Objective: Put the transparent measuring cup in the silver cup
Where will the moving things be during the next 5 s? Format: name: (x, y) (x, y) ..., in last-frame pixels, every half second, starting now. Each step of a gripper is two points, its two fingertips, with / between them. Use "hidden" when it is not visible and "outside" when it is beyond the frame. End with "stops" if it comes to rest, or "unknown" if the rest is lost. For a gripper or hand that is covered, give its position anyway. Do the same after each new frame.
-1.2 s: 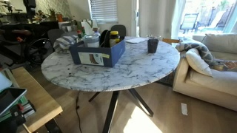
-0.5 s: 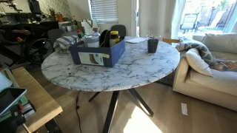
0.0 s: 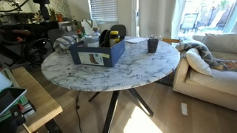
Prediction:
transparent measuring cup: (57, 52) (57, 52) (57, 52) (57, 52) (57, 52) (57, 51) (58, 51) (59, 50) (63, 39) (64, 15) hidden
black robot gripper: (47, 22)/(44, 22) (49, 29)/(47, 28) (50, 35)/(48, 33) (50, 44)/(48, 40) (52, 55)/(51, 49) (55, 60)/(55, 53) (57, 60)/(57, 54) (59, 59)/(59, 55) (66, 42)/(65, 40) (68, 12)/(67, 12) outside

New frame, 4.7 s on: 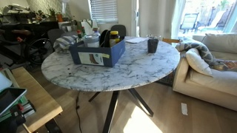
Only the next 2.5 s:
transparent measuring cup: (64, 6) hidden hidden hidden (88, 4) (92, 15)
black robot gripper: (69, 1)/(67, 1) outside outside outside (92, 3)/(90, 3) (96, 14)/(95, 14)

